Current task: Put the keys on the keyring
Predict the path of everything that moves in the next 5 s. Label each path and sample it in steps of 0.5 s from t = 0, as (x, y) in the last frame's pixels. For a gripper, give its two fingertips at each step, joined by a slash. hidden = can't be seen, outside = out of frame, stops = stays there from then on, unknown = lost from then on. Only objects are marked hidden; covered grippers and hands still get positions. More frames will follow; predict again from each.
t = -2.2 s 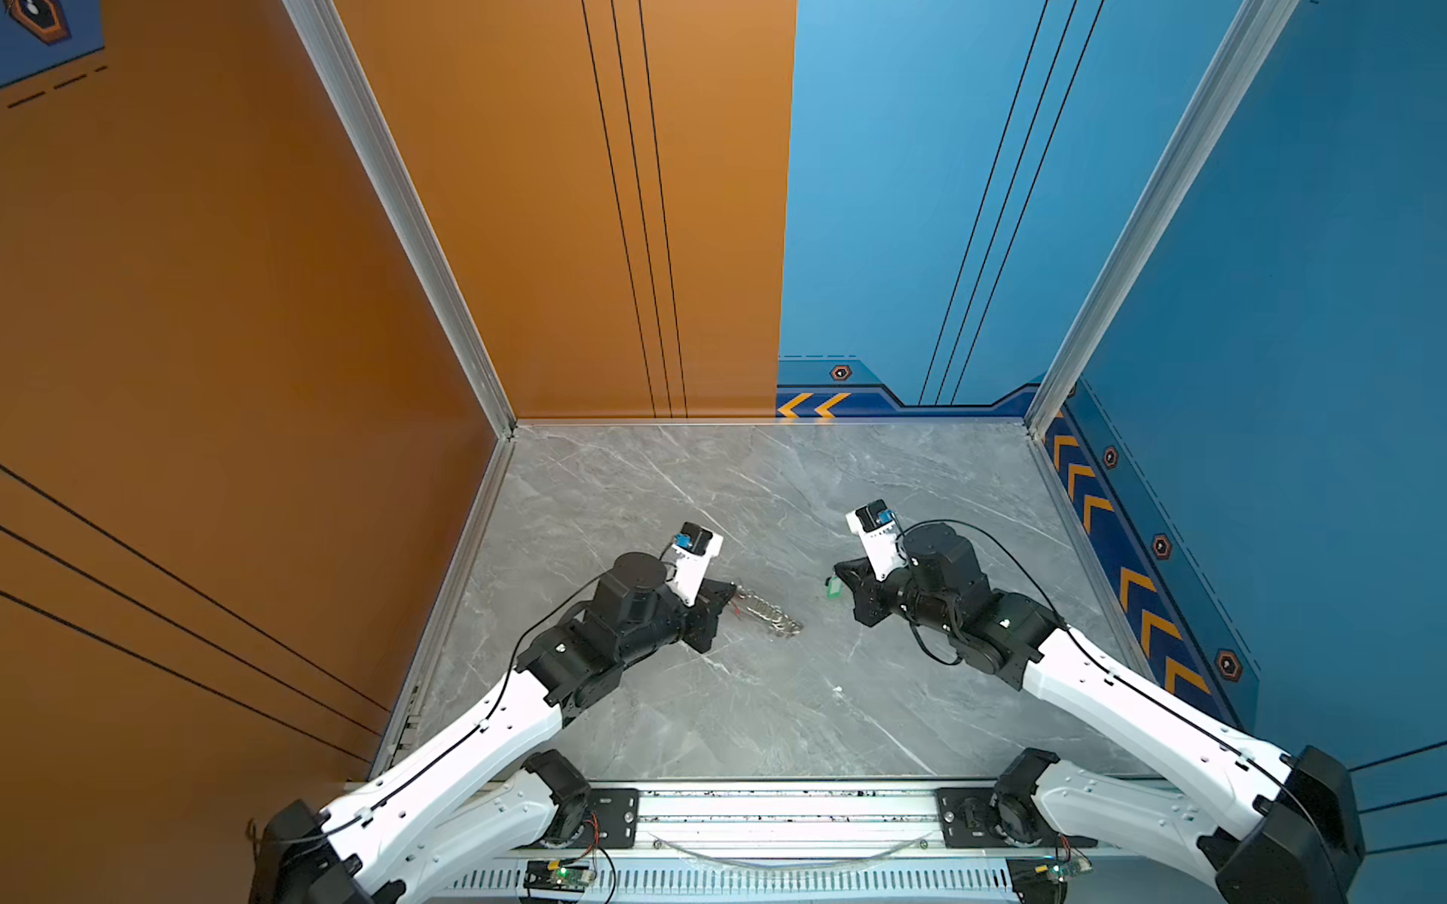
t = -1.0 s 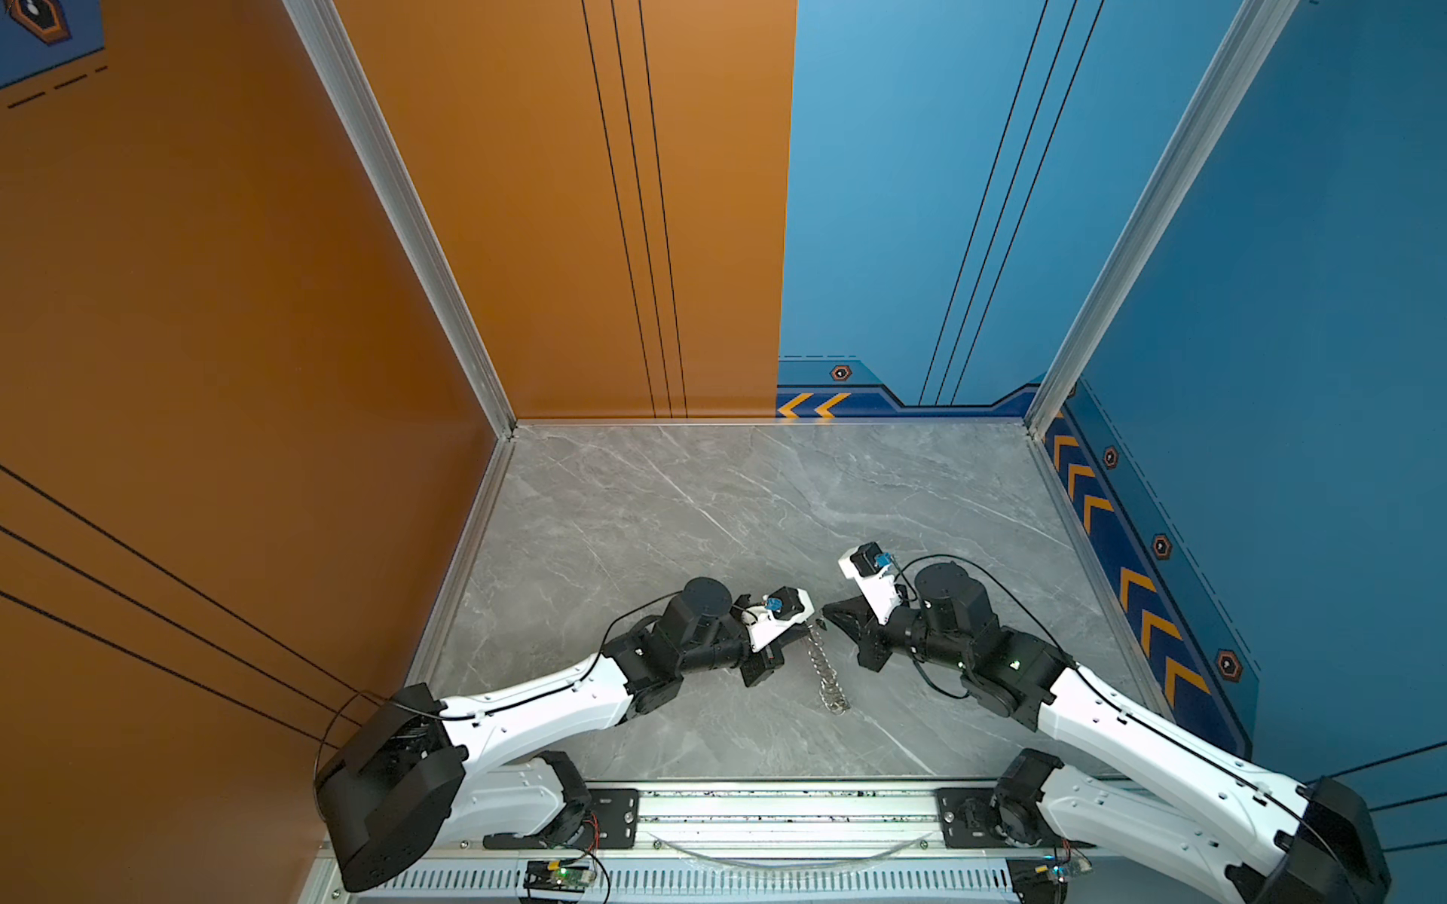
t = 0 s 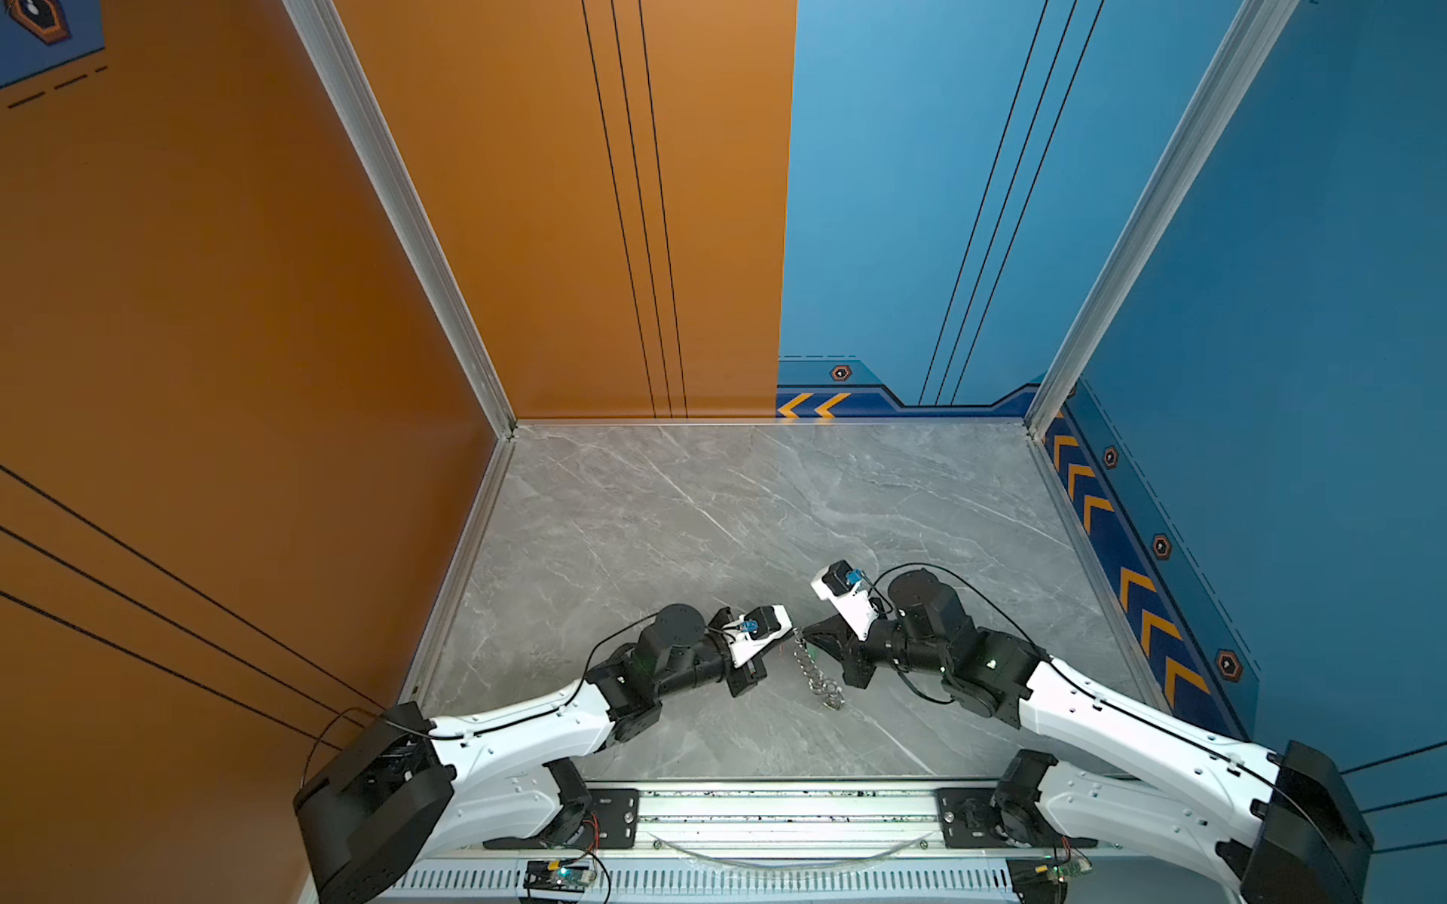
metal keyring holder with rings: (816, 669) (810, 669) (813, 665) (812, 662) (807, 660) (802, 659) (801, 653) (798, 642) (799, 633) stops
robot's left gripper: (791, 634)/(792, 635) (792, 634)/(793, 635) (793, 634)/(793, 635) (792, 632)/(792, 633) (788, 628)/(788, 629) (785, 622)/(785, 623) (782, 617)/(783, 617) (784, 611)/(785, 612) (784, 604)/(785, 604) stops
robot's right gripper: (805, 635)/(805, 635) (806, 628)/(807, 627) (807, 626)/(808, 626) (805, 625)/(806, 624) (803, 623)/(803, 623) (802, 617)/(802, 617) (797, 610)/(797, 610) (799, 602)/(799, 602) (799, 596)/(799, 596) (806, 591)/(810, 591) (823, 581)/(833, 578)

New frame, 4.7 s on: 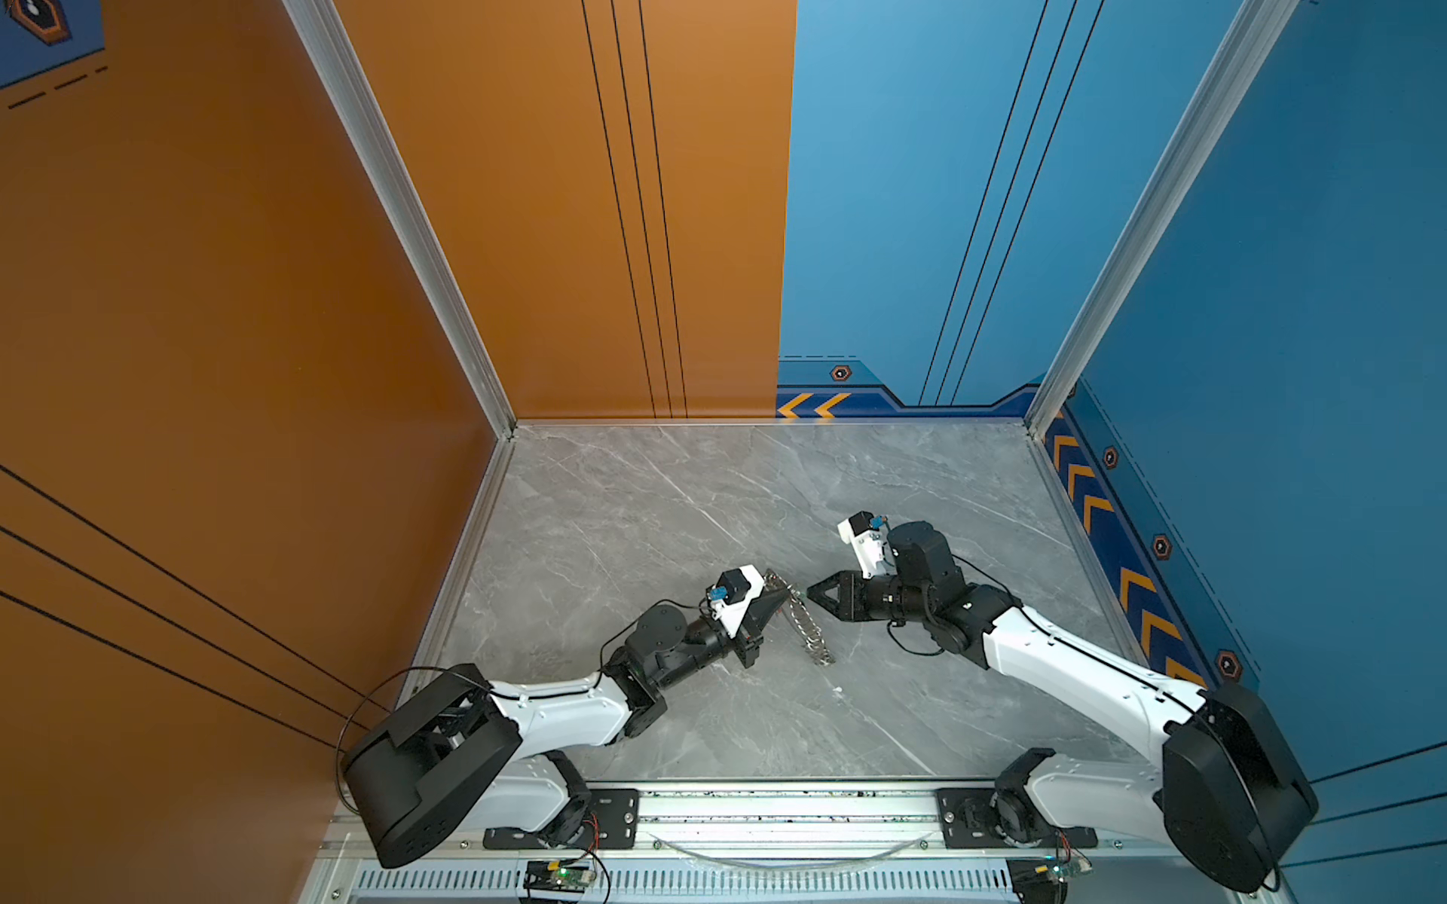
metal keyring holder with rings: (800, 619) (812, 640) (809, 644) (814, 644) (810, 644) (816, 644) (825, 644) (827, 647) stops
red-headed key: hidden hidden (780, 601) hidden (794, 628) hidden hidden hidden hidden hidden hidden
robot's left gripper: (789, 593)/(789, 593) (798, 608)/(798, 608) (801, 614)/(801, 615) (803, 617)/(803, 618) (802, 616)/(803, 617) (802, 605)/(805, 611) (800, 605)/(805, 615) (799, 611)/(806, 626) (800, 618)/(804, 628) stops
robot's right gripper: (809, 592)/(815, 593) (824, 593)/(833, 588) (807, 616)/(812, 609) (807, 614)/(810, 611) (805, 612)/(807, 610) (810, 607)/(811, 607) (814, 614)/(815, 614) (812, 617)/(813, 616) (809, 626)/(809, 625) stops

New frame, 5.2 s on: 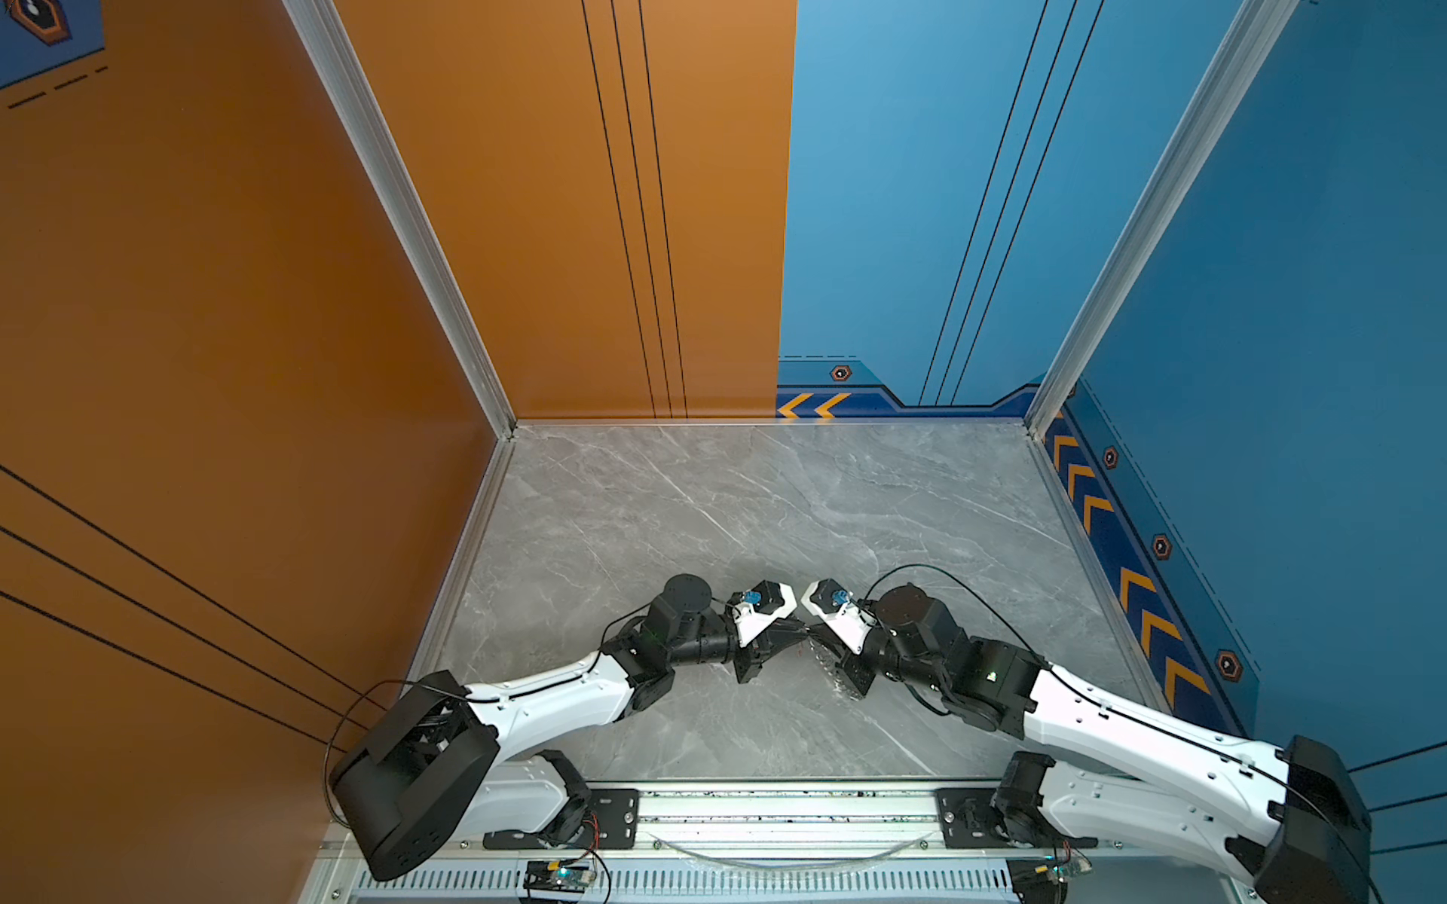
metal keyring holder with rings: (830, 658) (830, 660) (816, 655) (816, 644) (787, 631) (832, 642) (821, 635) (816, 642) (814, 651) stops
robot's left gripper: (803, 627)/(806, 637) (804, 633)/(805, 633) (804, 624)/(804, 625) (804, 613)/(805, 614) (807, 605)/(807, 606) (810, 599)/(811, 600) (815, 610)/(816, 610) stops
robot's right gripper: (810, 632)/(811, 632) (812, 632)/(812, 632) (831, 603)/(851, 582) (825, 609)/(843, 591) (809, 620)/(826, 602) (837, 595)/(850, 582) (826, 604)/(830, 599) (826, 609)/(830, 604) stops

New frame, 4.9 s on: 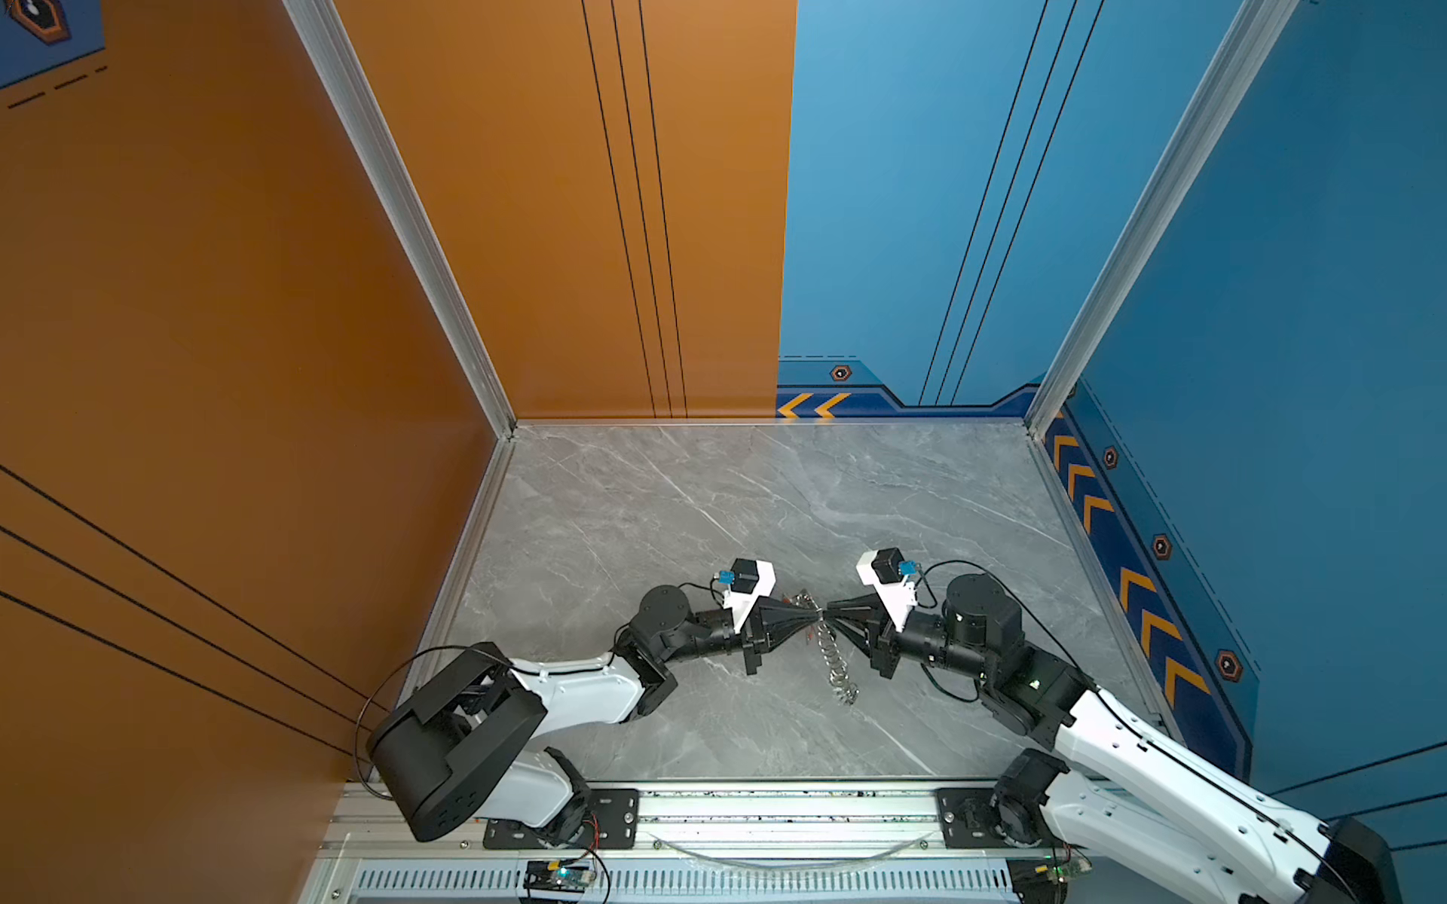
metal keyring holder with rings: (828, 649) (812, 664) (800, 660) (814, 667) (808, 689) (809, 687) (809, 684) (810, 678) (812, 667) (816, 657) (818, 650)
red-headed key: (791, 597) (807, 606) (809, 606) hidden hidden (796, 626) hidden hidden hidden (786, 603) (785, 596)
robot's left gripper: (816, 616)/(816, 617) (816, 619)/(816, 620) (802, 613)/(806, 626) (806, 626)/(809, 639) (811, 634)/(813, 646) (814, 644)/(815, 645) (813, 636)/(814, 643) (812, 632)/(814, 640) (813, 636)/(813, 637) (809, 624)/(809, 625) (812, 612)/(812, 613)
robot's right gripper: (824, 615)/(828, 609) (821, 617)/(821, 617) (815, 622)/(815, 622) (825, 633)/(826, 633) (818, 643)/(818, 642) (821, 643)/(821, 643) (820, 640)/(820, 640) (820, 633)/(820, 632) (818, 632)/(818, 631) (833, 607)/(844, 591) (826, 610)/(831, 602)

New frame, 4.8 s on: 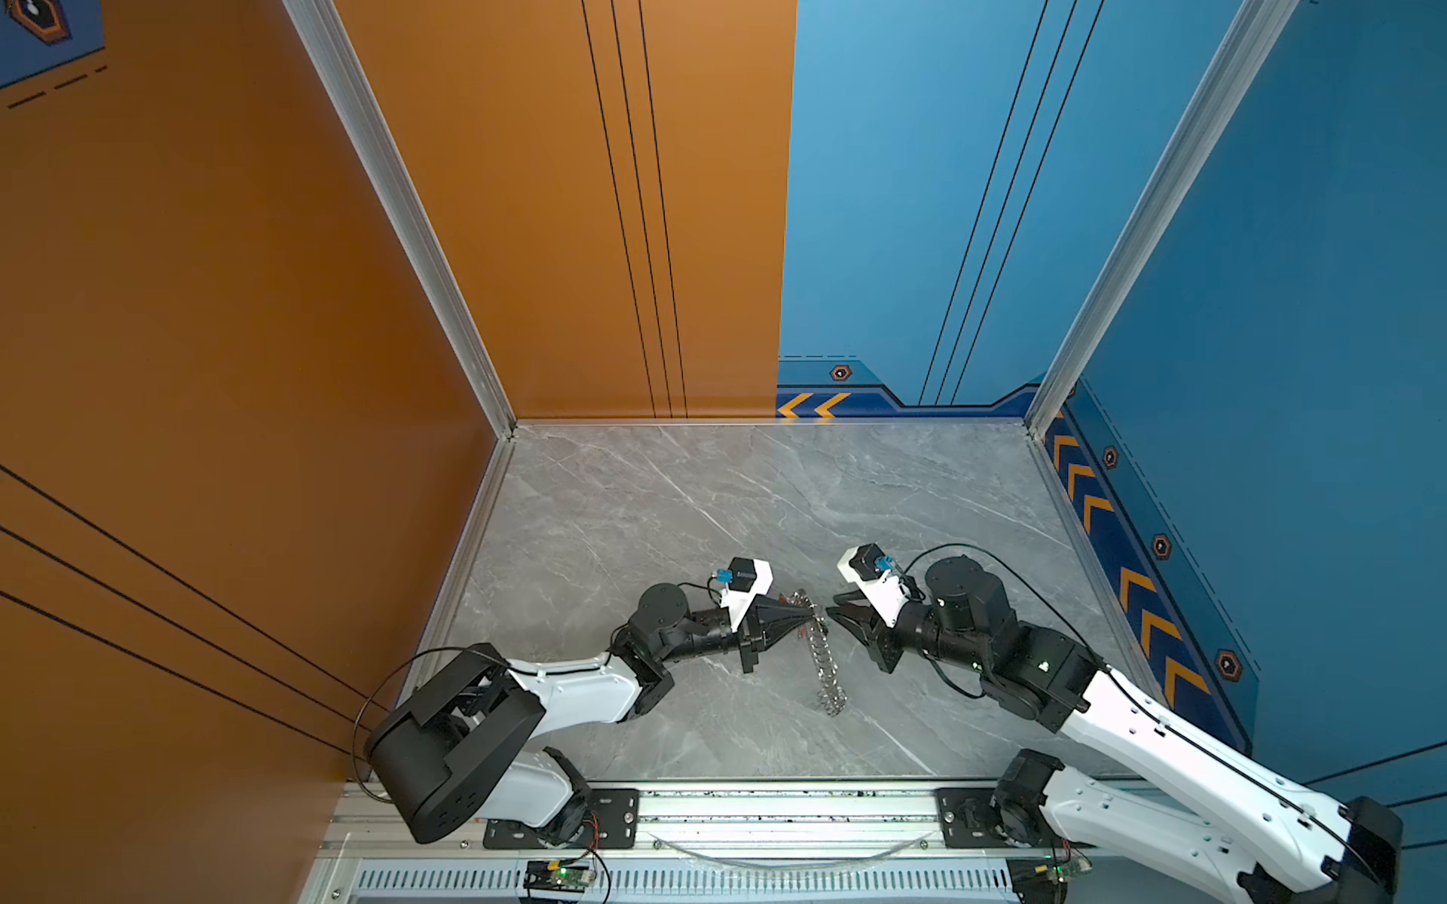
metal keyring holder with rings: (818, 653) (816, 646) (819, 647) (821, 644) (828, 662) (807, 660) (808, 668) (809, 676) (815, 682) (815, 669) (814, 654)
red-headed key: (785, 597) (785, 594) hidden hidden (794, 603) (812, 601) (809, 609) (806, 617) (797, 620) (791, 609) (786, 599)
robot's right gripper: (828, 611)/(834, 601) (823, 610)/(827, 604) (819, 614)/(824, 606) (825, 607)/(832, 597) (818, 616)/(822, 608) (820, 624)/(820, 623) (826, 632)/(826, 631) (819, 639)/(820, 638) (819, 640)/(819, 639) (830, 621)/(840, 599) (835, 604)/(846, 590)

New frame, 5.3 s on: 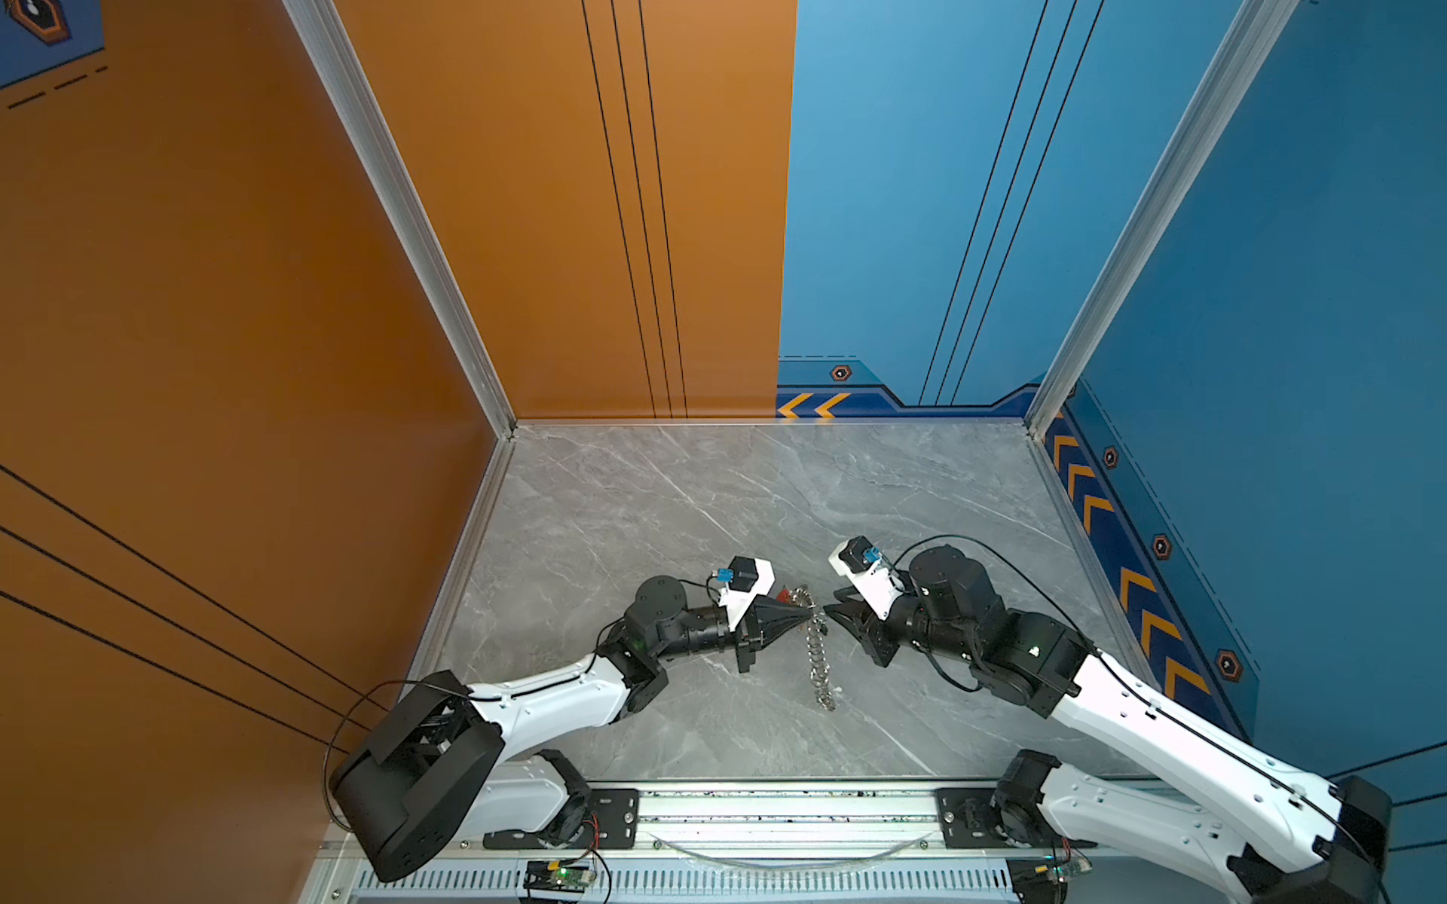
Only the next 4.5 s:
robot's right gripper: (826, 610)/(835, 597) (816, 620)/(822, 612) (824, 611)/(833, 598) (820, 610)/(828, 599) (815, 619)/(822, 608) (816, 620)/(822, 610) (820, 623)/(825, 616) (823, 620)/(827, 613) (816, 625)/(818, 622) (816, 626)/(817, 626)

